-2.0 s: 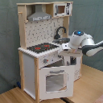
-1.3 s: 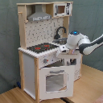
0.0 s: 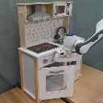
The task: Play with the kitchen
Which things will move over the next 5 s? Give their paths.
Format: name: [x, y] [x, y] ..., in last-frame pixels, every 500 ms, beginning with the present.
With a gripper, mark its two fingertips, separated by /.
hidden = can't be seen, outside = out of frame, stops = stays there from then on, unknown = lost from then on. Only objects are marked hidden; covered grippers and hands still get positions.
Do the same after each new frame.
white toy oven door with window: [57, 83] [57, 83] [57, 83] [57, 83] [57, 83] [57, 83] [57, 84] [58, 86] [58, 87] [58, 88] [58, 89]
white robot gripper: [61, 68]/[67, 68] [64, 69]/[66, 69] [65, 71]/[66, 71] [65, 72]/[66, 72] [64, 74]/[66, 74] [64, 74]/[65, 74] [64, 75]/[66, 75] [65, 76]/[66, 77] [66, 77]/[67, 77] [66, 78]/[68, 78] [66, 76]/[68, 76]

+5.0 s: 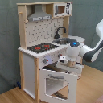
white robot gripper: [66, 76]/[68, 76] [66, 75]/[68, 75] [66, 72]/[68, 72] [67, 68]/[68, 68] [69, 62]/[70, 63] [70, 56]/[72, 57] [71, 51]/[72, 51] [71, 47]/[72, 47] [70, 44]/[72, 45] [70, 42]/[71, 43] [69, 41]/[70, 41]

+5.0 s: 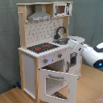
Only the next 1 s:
white robot gripper: [69, 41]/[70, 41] [68, 42]/[69, 43] [67, 45]/[68, 45]

